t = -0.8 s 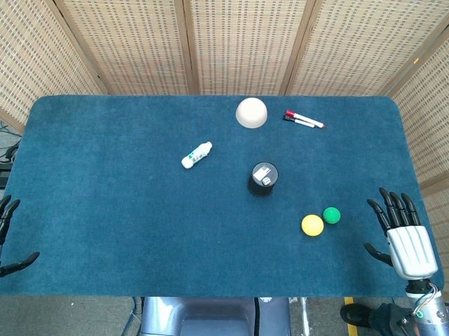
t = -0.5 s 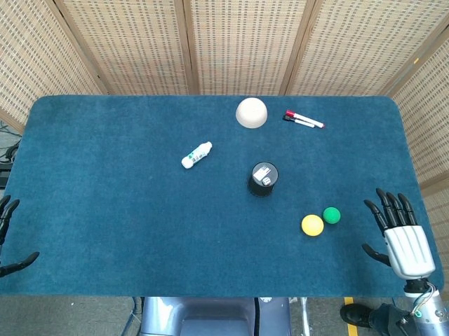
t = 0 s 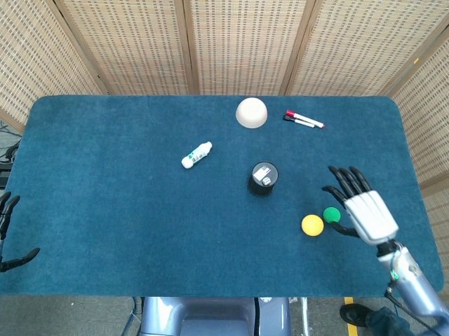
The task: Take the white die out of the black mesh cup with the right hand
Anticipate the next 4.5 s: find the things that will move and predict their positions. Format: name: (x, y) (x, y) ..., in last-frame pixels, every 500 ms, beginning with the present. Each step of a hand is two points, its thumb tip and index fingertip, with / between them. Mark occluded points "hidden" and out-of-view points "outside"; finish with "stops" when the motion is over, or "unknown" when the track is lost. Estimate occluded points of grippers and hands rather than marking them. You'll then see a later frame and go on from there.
white die: (267, 181) (267, 181) (267, 181) (267, 181) (267, 181) (267, 182) (267, 182) (254, 187) (229, 199) (203, 237)
right robot hand: (331, 223)/(323, 188) (283, 194)/(274, 172) (268, 186)/(259, 172) (269, 185)/(261, 171) (270, 184)/(263, 172) (270, 184)/(264, 175) (271, 184)/(265, 176) (255, 191)/(252, 181) (246, 190)/(228, 160) (276, 190)/(259, 148)

